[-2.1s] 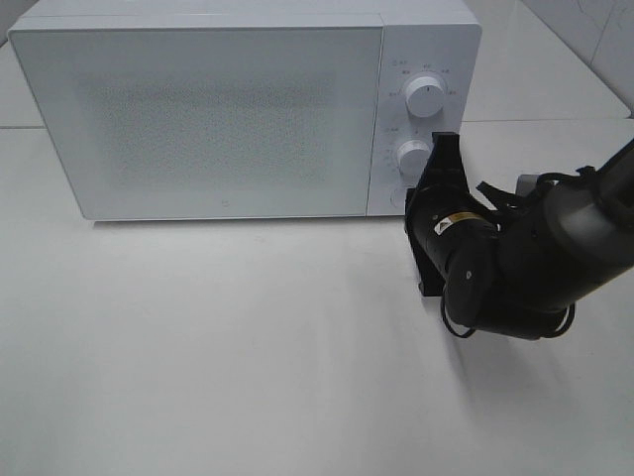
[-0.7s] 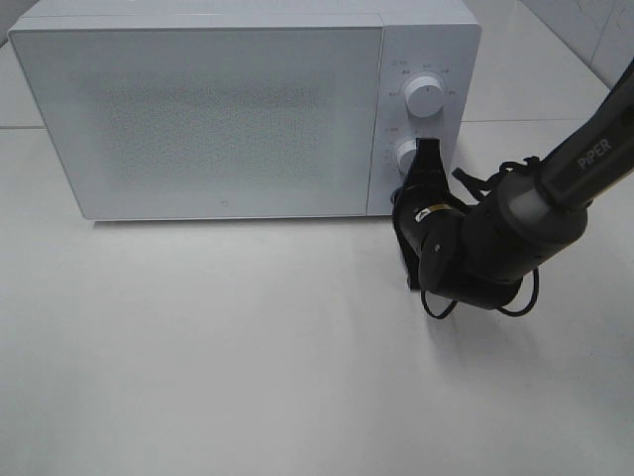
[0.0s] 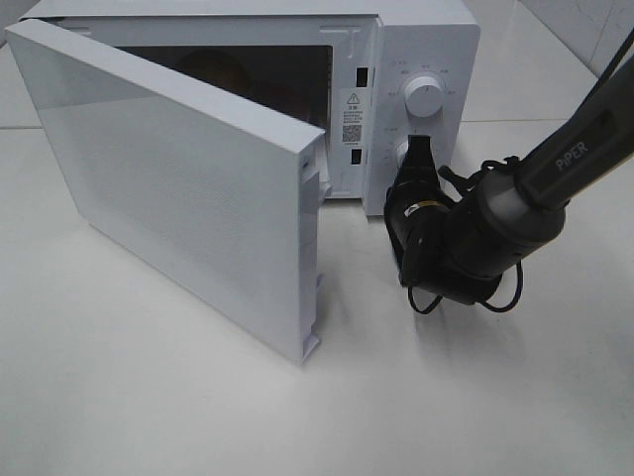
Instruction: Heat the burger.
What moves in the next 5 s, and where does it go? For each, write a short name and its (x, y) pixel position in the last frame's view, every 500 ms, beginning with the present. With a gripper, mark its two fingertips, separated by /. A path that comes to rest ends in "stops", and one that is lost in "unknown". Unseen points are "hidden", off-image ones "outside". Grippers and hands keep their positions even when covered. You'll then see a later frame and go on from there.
white microwave door: (174, 178) (129, 208) stops
right gripper: (400, 191)/(399, 199) (400, 191)/(399, 199) (404, 186)/(403, 196) (398, 215)/(396, 226) (392, 244)/(389, 255) (432, 321)/(428, 329) (459, 313)/(457, 321) (484, 266)/(481, 276) (479, 235)/(476, 244) (416, 242)/(413, 249) (345, 209)/(342, 216)

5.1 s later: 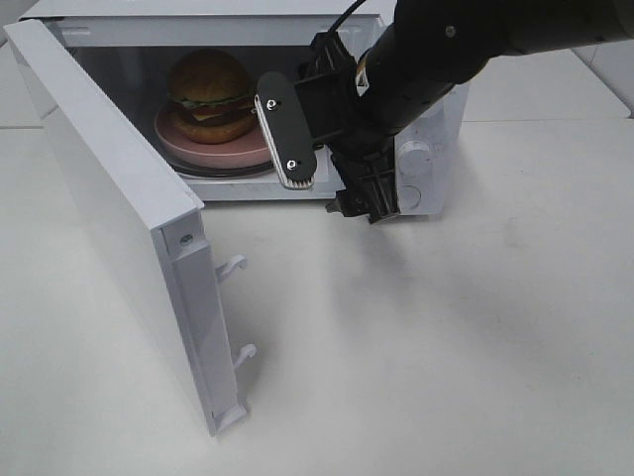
pink plate: (233, 124) (233, 124) (233, 124) (233, 124) (233, 124) (240, 124) (244, 126) (237, 133) (242, 147) (259, 164) (275, 180)
burger: (211, 96) (211, 96) (211, 96) (211, 96) (211, 96) (219, 96) (223, 98) (214, 103) (219, 116) (235, 133) (251, 150)
right gripper: (331, 202)/(328, 209) (297, 195)/(296, 206) (275, 184)/(275, 200) (271, 170)/(268, 193) (267, 155)/(261, 186) (270, 148)/(264, 175) (275, 149)/(270, 167) (276, 157)/(272, 172) (290, 172)/(287, 186) (313, 189)/(310, 202) (336, 206)/(334, 219)

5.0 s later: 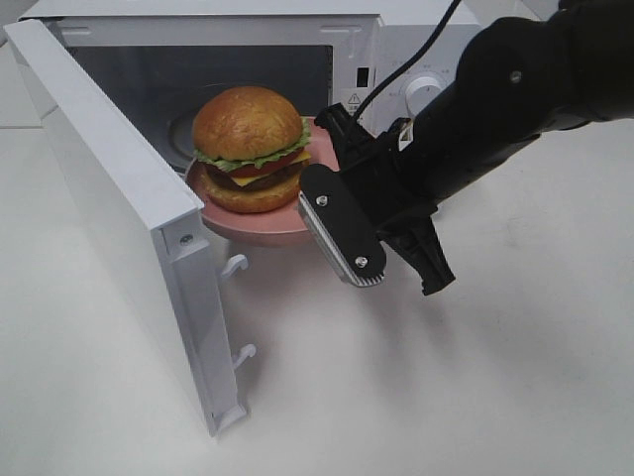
pink plate: (275, 180) (316, 198) (370, 211) (459, 214) (556, 215) (632, 214) (632, 205) hidden hidden hidden (632, 355)
burger: (251, 150) (291, 159) (341, 163) (433, 163) (535, 164) (616, 165) hidden hidden hidden hidden hidden
right gripper: (336, 206)/(334, 219) (377, 234)/(378, 250) (422, 272)/(431, 294) (493, 279)/(501, 301) (572, 278)/(575, 299) (632, 278)/(632, 297) outside outside (632, 369)/(632, 386) (632, 381)/(630, 400) (628, 374)/(612, 401)

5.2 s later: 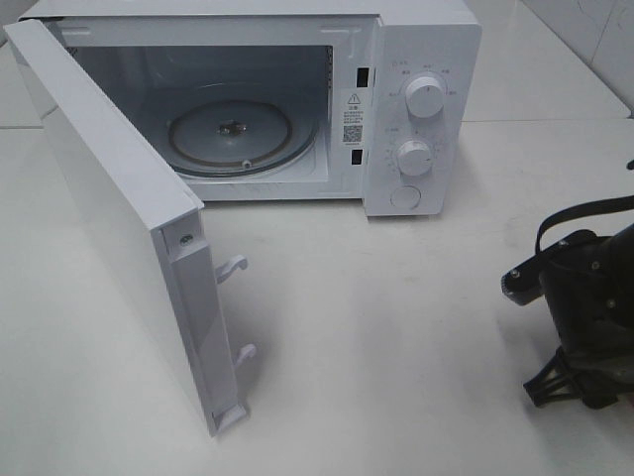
right gripper: (626, 372)/(604, 402) (617, 335)/(597, 368) (612, 313)/(594, 345) (632, 337)/(632, 370) outside outside outside outside outside outside outside

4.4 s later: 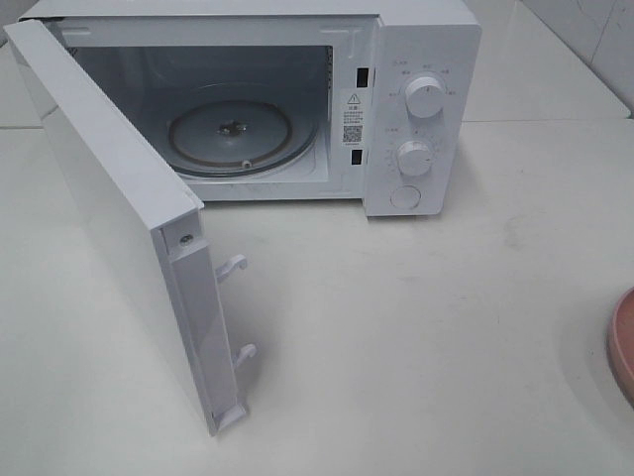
white microwave door: (126, 209) (126, 209) (126, 209) (126, 209) (126, 209) (126, 209) (138, 202) (174, 177) (200, 151) (204, 138) (208, 127)
left gripper: outside outside outside outside outside outside (67, 178)/(71, 185) (132, 161)/(137, 168) (188, 137)/(194, 144) (233, 124)/(241, 129) (271, 113)/(280, 117)

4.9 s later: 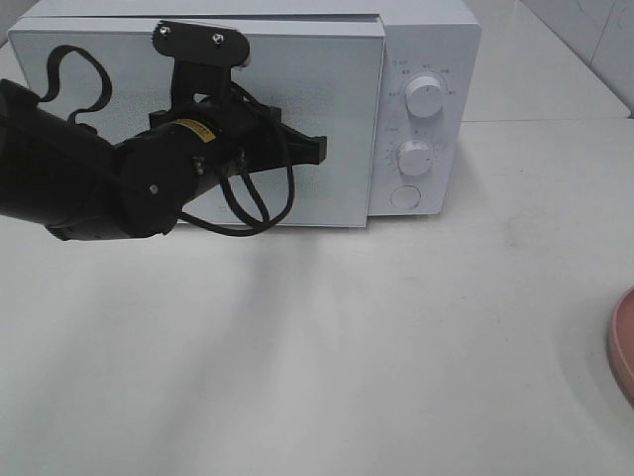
left gripper: (269, 113)/(278, 117) (278, 112)/(286, 116) (274, 123)/(282, 128) (240, 161)/(249, 166) (192, 213)/(201, 219) (154, 255)/(163, 261) outside outside outside outside outside

